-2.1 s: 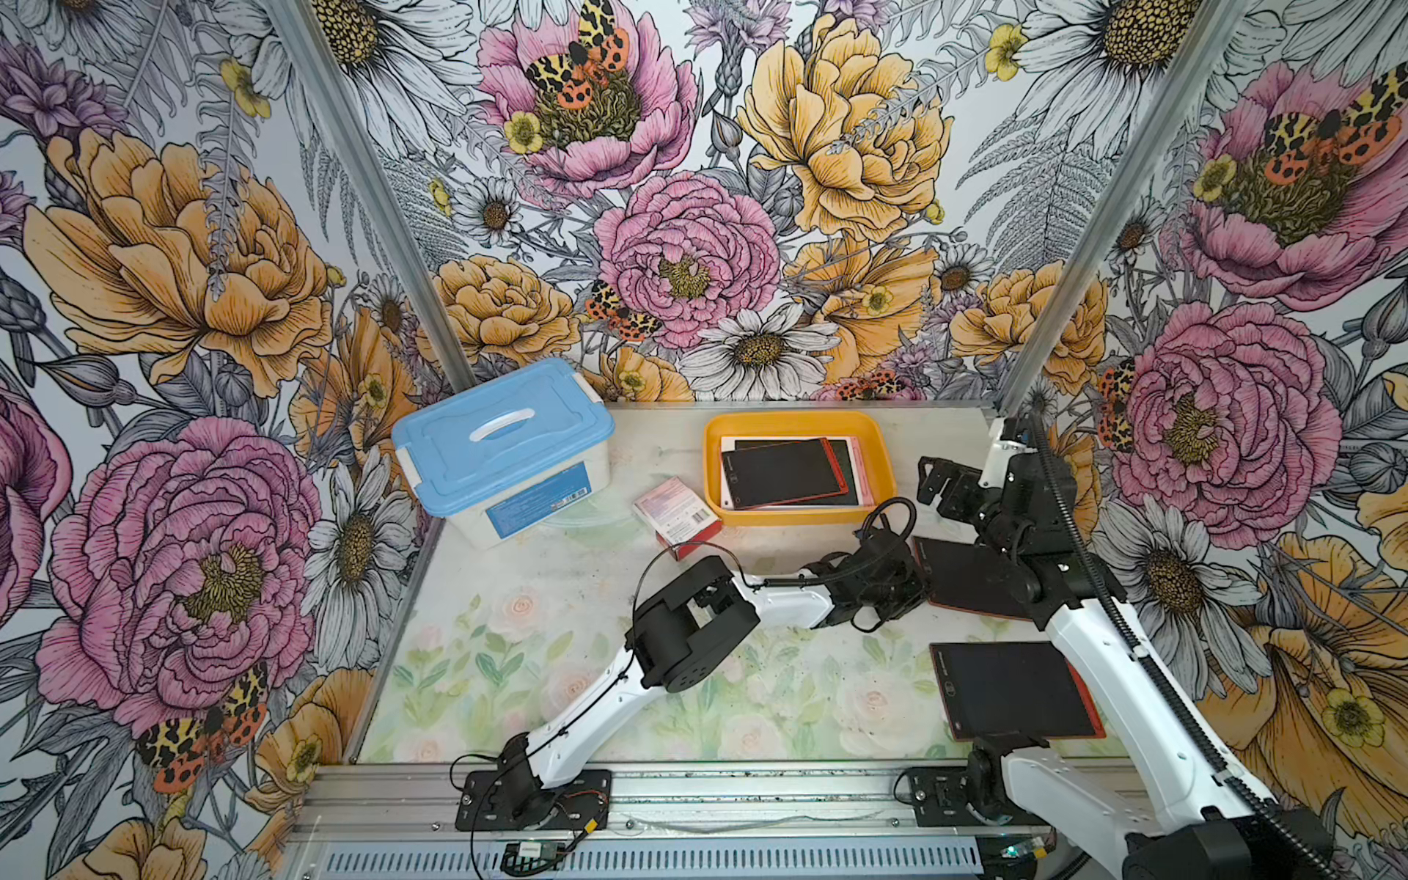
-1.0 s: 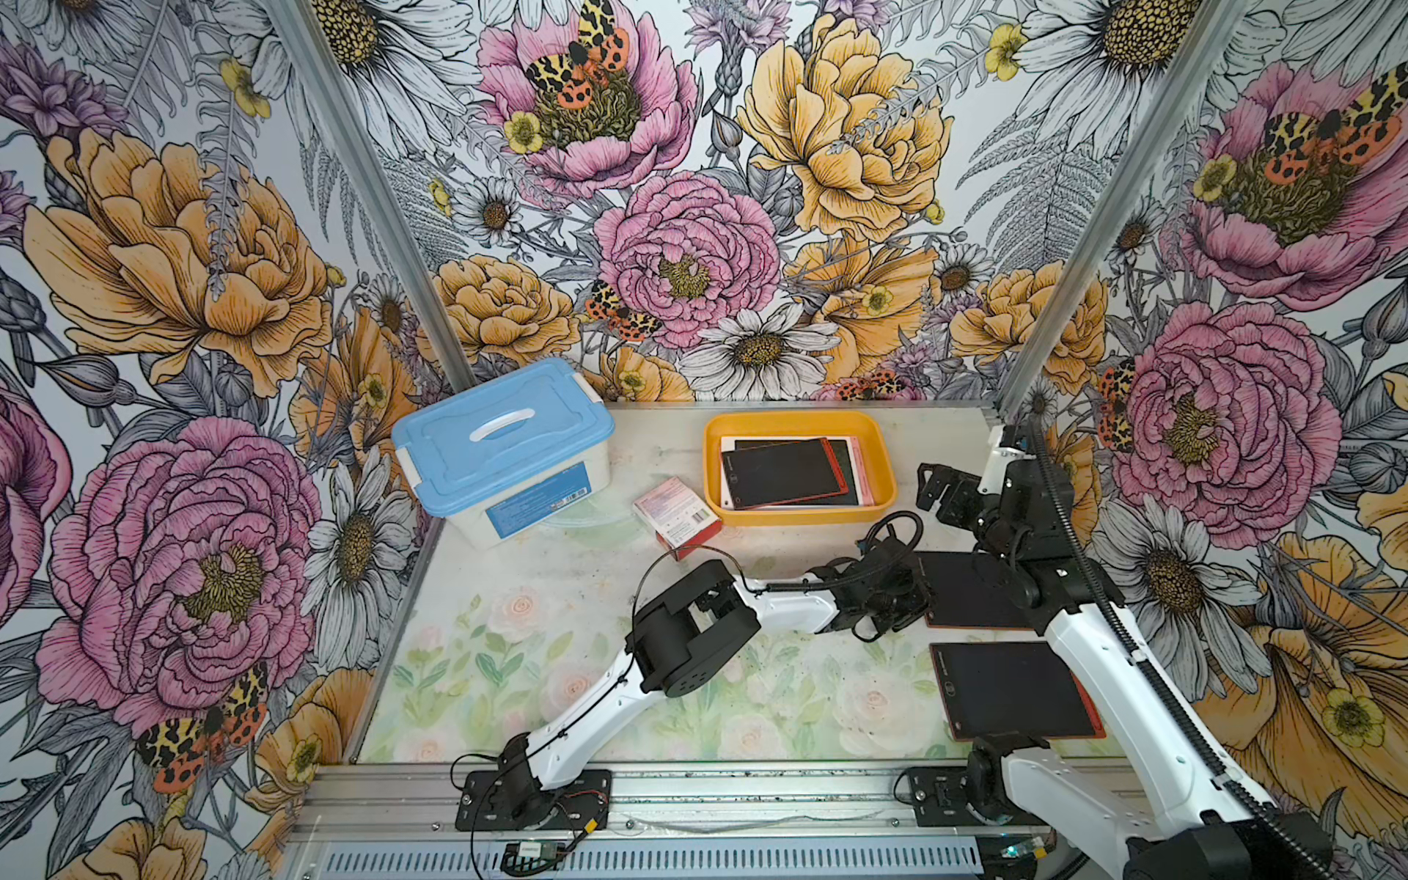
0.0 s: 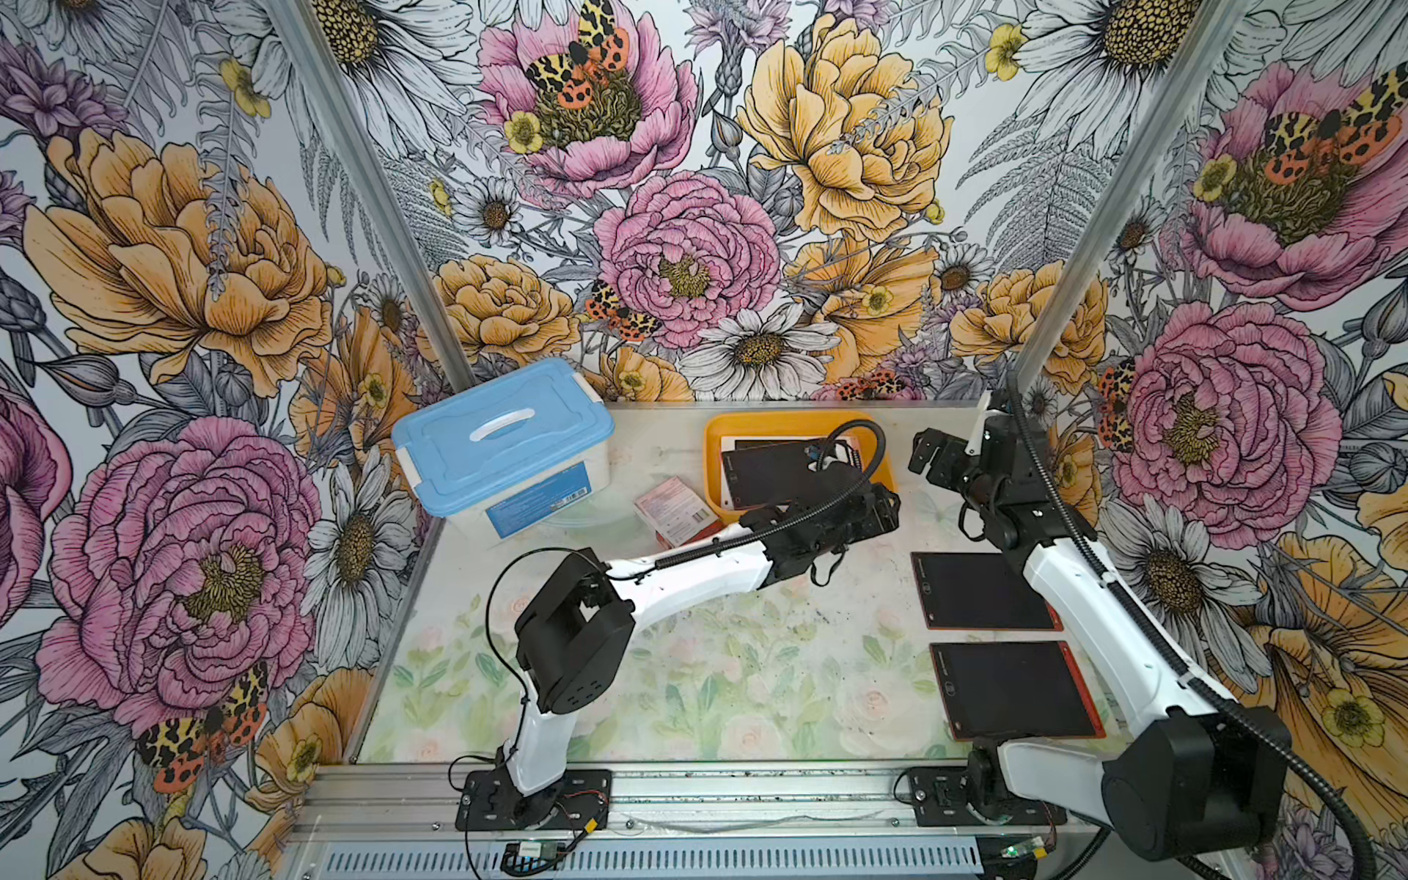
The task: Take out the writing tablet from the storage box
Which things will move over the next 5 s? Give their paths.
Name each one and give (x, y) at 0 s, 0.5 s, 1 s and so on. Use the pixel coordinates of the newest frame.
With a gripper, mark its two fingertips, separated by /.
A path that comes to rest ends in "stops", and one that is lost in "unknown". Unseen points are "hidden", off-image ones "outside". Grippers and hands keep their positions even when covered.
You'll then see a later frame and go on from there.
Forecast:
red-framed writing tablet: (785, 471) (785, 471) (785, 471) (785, 471) (793, 470) (806, 469) (819, 468) (832, 465) (847, 460) stops
robot's left gripper: (859, 513)/(897, 501) (742, 456)/(791, 441) (732, 473)/(779, 461) (726, 474)/(772, 461) (730, 476)/(774, 461) (753, 468)/(796, 452) (772, 464)/(812, 447) (781, 459)/(814, 440) (810, 439)/(838, 418) (809, 451)/(831, 440) (814, 450)/(821, 446)
robot's right gripper: (917, 437)/(971, 456) (892, 446)/(942, 463) (882, 462)/(929, 478) (870, 462)/(916, 477) (865, 465)/(909, 479) (856, 466)/(898, 479) (853, 475)/(892, 487) (859, 476)/(898, 489) (862, 473)/(901, 486) (868, 466)/(908, 480) (872, 463)/(912, 477)

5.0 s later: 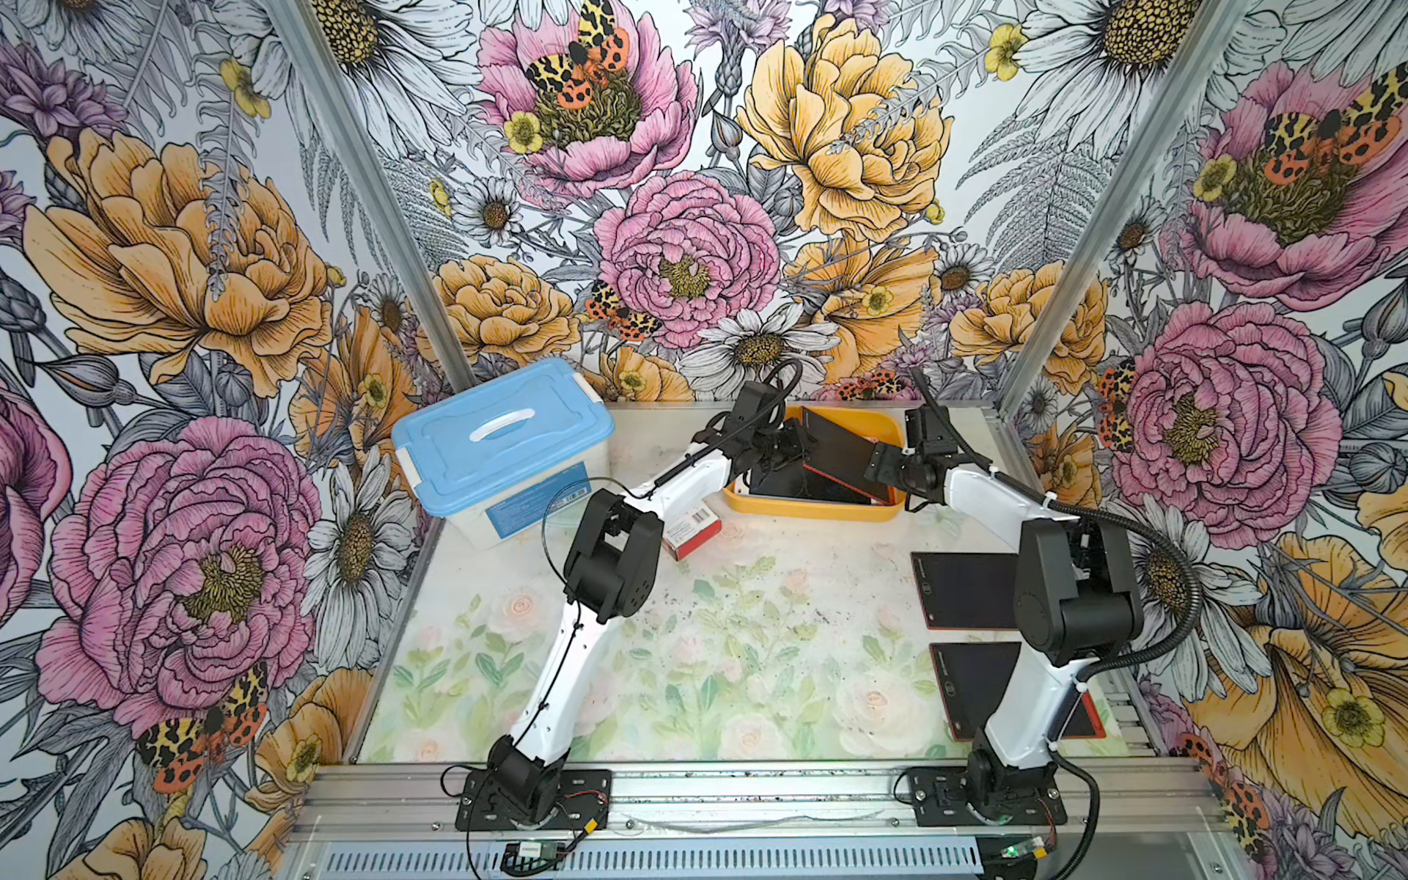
red-framed writing tablet: (845, 453) (845, 451) (836, 447) (843, 489) (848, 554) (852, 615) (857, 645) (863, 657) (869, 669) (867, 678) (867, 682)
robot's left gripper: (814, 450)/(821, 446) (817, 445)/(818, 444) (801, 440)/(803, 439) (798, 483)/(800, 482) (810, 554)/(812, 554) (808, 620)/(810, 620) (815, 659)/(817, 658) (823, 674)/(825, 673) (823, 677)/(824, 676) (805, 690)/(816, 683) (798, 695)/(816, 683)
robot's right gripper: (872, 463)/(912, 477) (876, 455)/(917, 470) (895, 441)/(939, 458) (892, 454)/(941, 468) (893, 484)/(942, 498) (880, 502)/(929, 514) stops

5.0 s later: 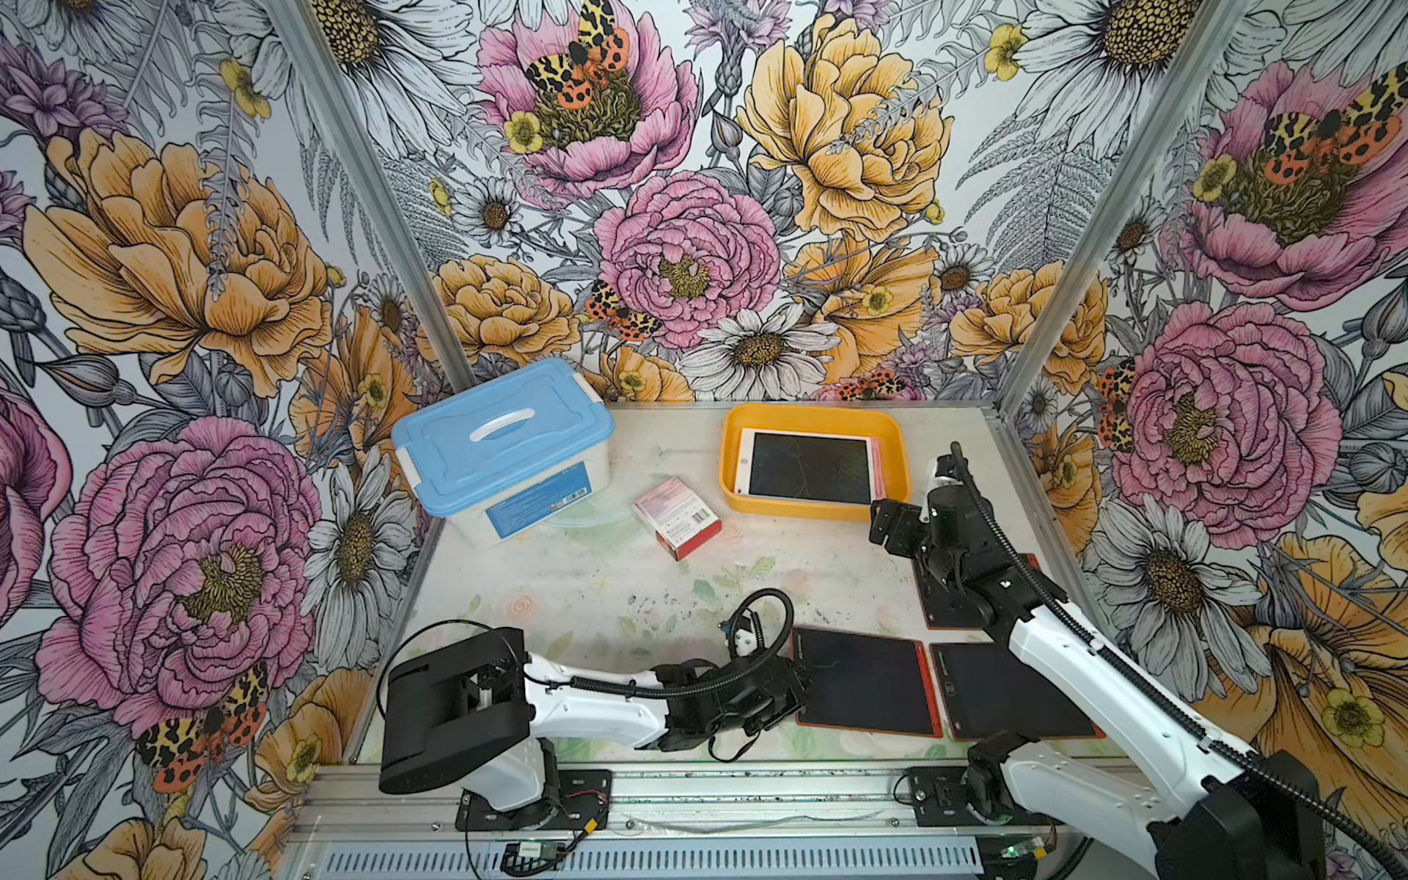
robot's left gripper: (798, 695)/(816, 683) (791, 698)/(814, 683) (778, 683)/(805, 665) (718, 526)/(766, 504) (731, 475)/(783, 461) (749, 459)/(799, 448) (747, 463)/(795, 455) (732, 465)/(779, 458) stops
robot's right gripper: (873, 506)/(921, 518) (874, 506)/(922, 517) (874, 506)/(924, 519) (869, 465)/(919, 478) (871, 439)/(922, 453) (865, 437)/(915, 449) (865, 451)/(914, 461) (868, 463)/(916, 472) (871, 468)/(917, 477) (871, 477)/(914, 486) (868, 487)/(907, 495)

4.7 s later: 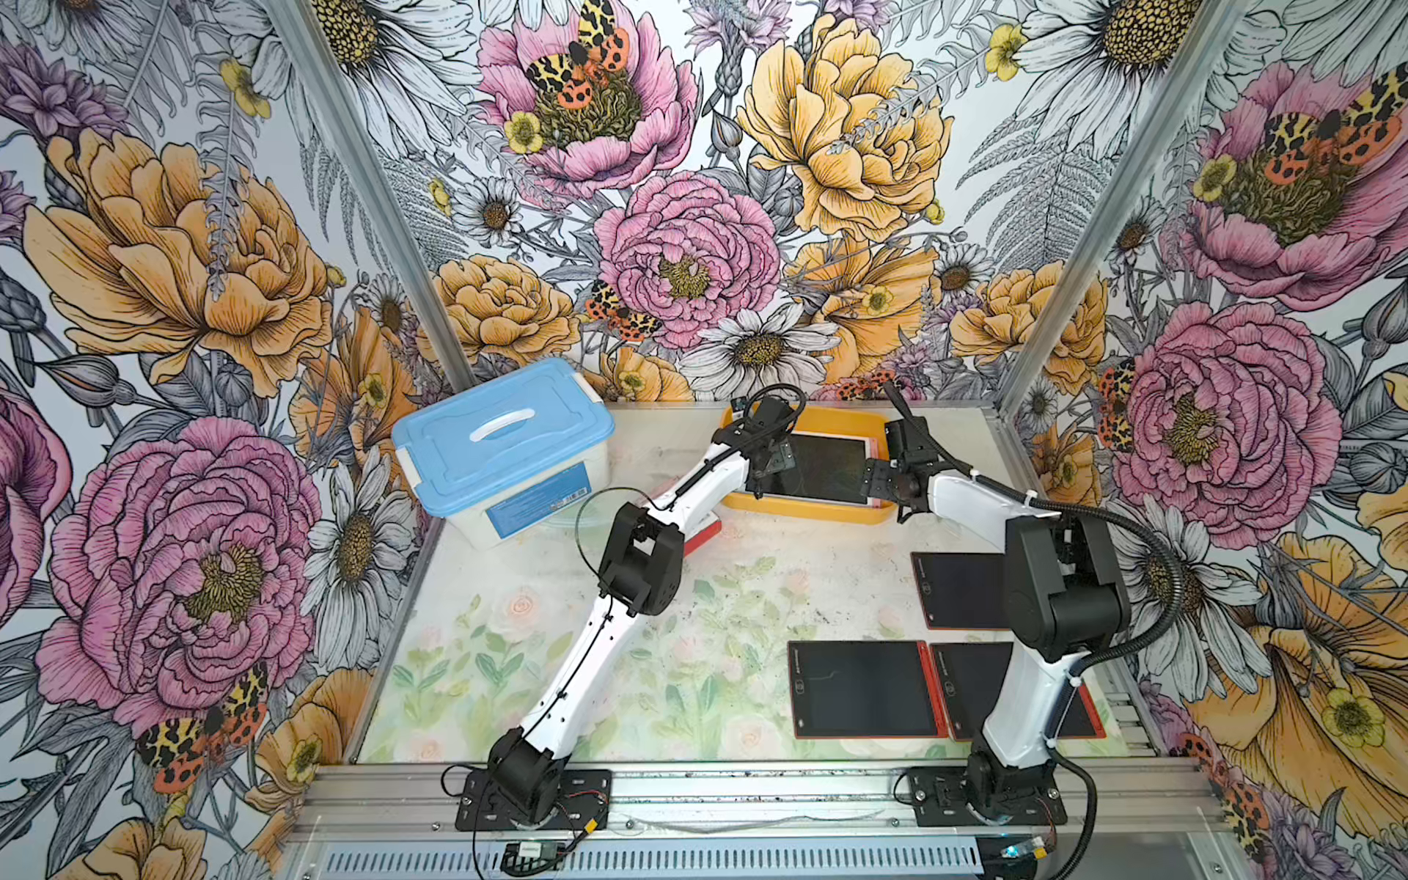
white and pink writing tablet: (812, 469) (820, 467) (828, 465) (837, 458) (845, 450) (848, 445) (850, 443) (851, 441) (848, 432) (800, 380) (786, 419)
robot's left gripper: (733, 466)/(777, 454) (743, 463)/(785, 446) (755, 452)/(795, 431) (770, 441)/(800, 416) (791, 425)/(814, 398) (808, 433)/(826, 405) (804, 433)/(819, 420) (806, 439)/(809, 437) (807, 430)/(809, 429) (751, 388)/(752, 387) (723, 423)/(724, 422)
robot's right gripper: (872, 479)/(913, 488) (866, 489)/(903, 498) (872, 489)/(903, 498) (881, 489)/(913, 499) (888, 486)/(919, 496) (887, 482)/(918, 493) (888, 479)/(919, 490) (891, 474)/(923, 485) (900, 470)/(932, 483) stops

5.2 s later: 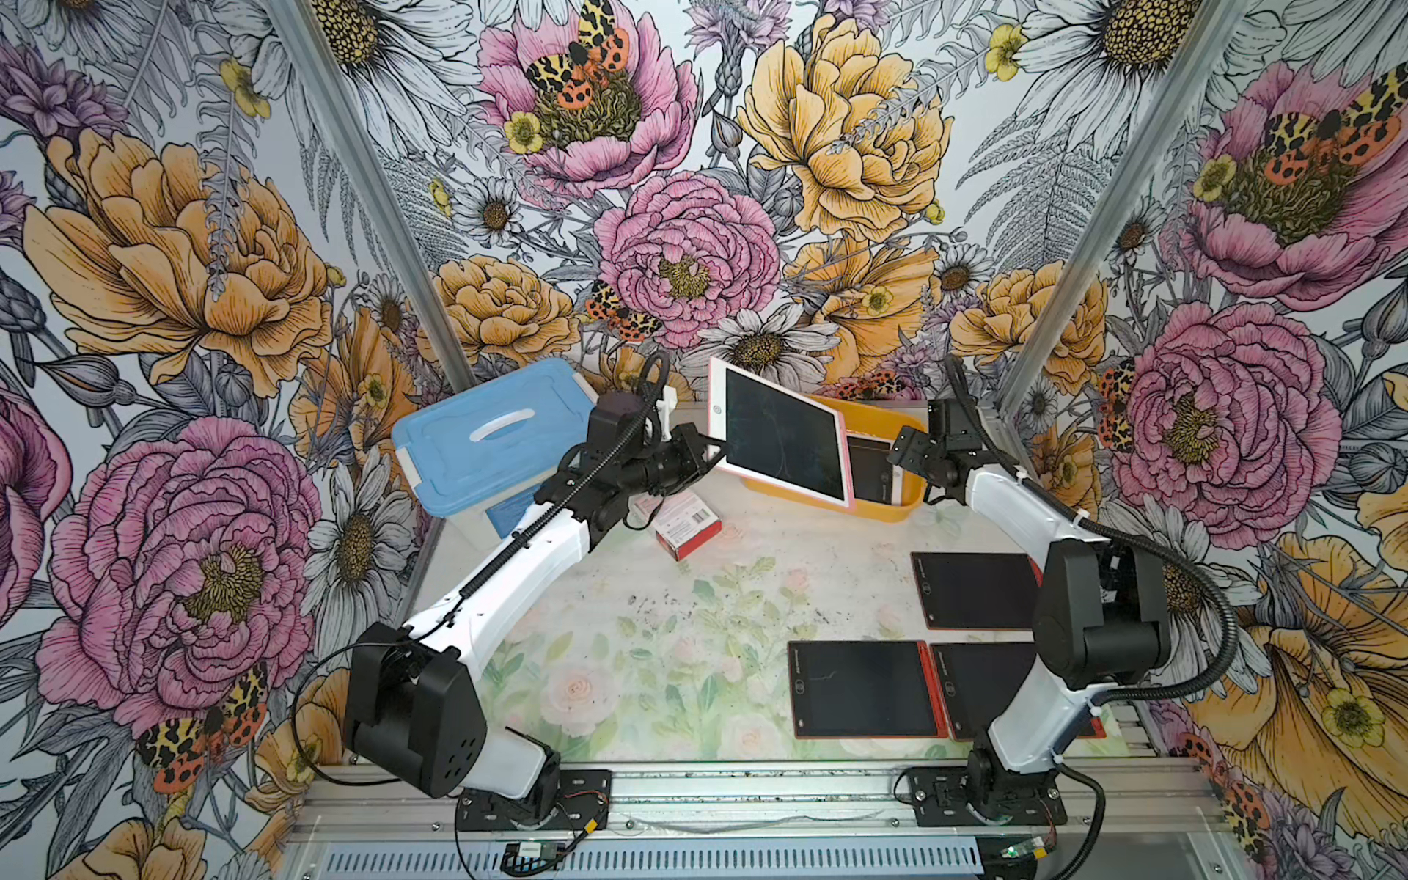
white and pink writing tablet: (781, 433) (788, 504) (801, 561) (811, 552) (823, 557) (832, 562) (834, 565) (830, 573) stops
robot's left gripper: (728, 450)/(729, 449) (735, 526)/(737, 525) (752, 578)/(754, 577) (762, 573)/(763, 571) (767, 576)/(768, 574) (772, 581)/(773, 579) (771, 582)/(773, 581) (756, 605)/(765, 596) (749, 615)/(765, 597) stops
robot's right gripper: (902, 445)/(947, 467) (891, 443)/(943, 464) (891, 478)/(943, 500) (895, 484)/(947, 506) (897, 487)/(949, 511) stops

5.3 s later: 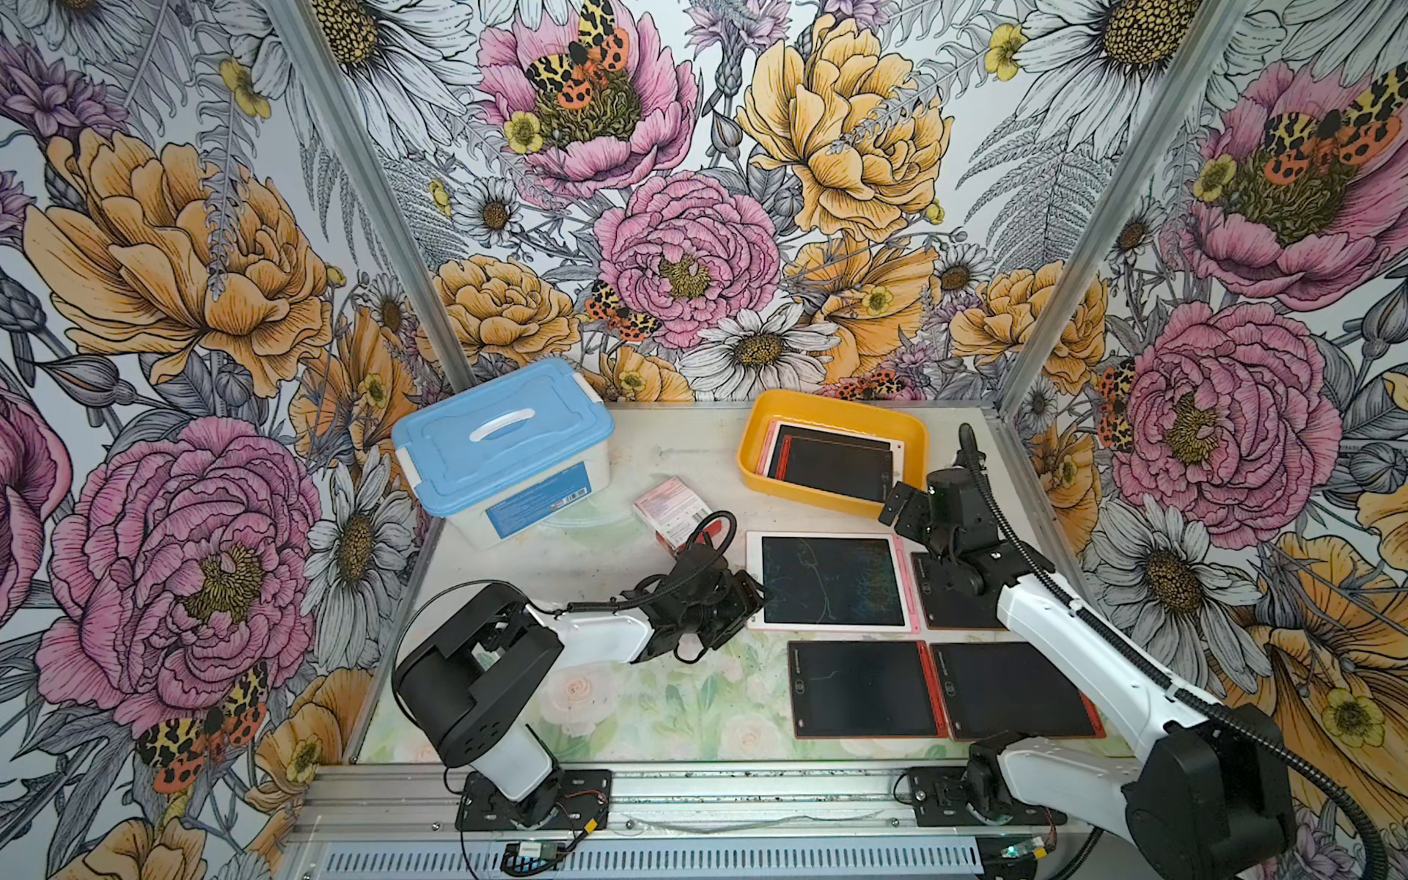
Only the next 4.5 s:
yellow storage box: (834, 455) (834, 455) (834, 455) (834, 455) (825, 449) (802, 439) (769, 434) (749, 435) stops
robot's left gripper: (744, 623)/(771, 597) (734, 579)/(770, 554) (720, 487)/(764, 470) (711, 459)/(754, 442) (721, 448)/(763, 434) (734, 436)/(776, 429) (711, 443)/(751, 436) (699, 450)/(740, 444) stops
robot's right gripper: (890, 494)/(942, 517) (887, 495)/(939, 517) (897, 470)/(943, 494) (896, 476)/(926, 491) (902, 476)/(908, 479) (870, 461)/(873, 462) (846, 451)/(848, 452) (824, 450)/(826, 451) stops

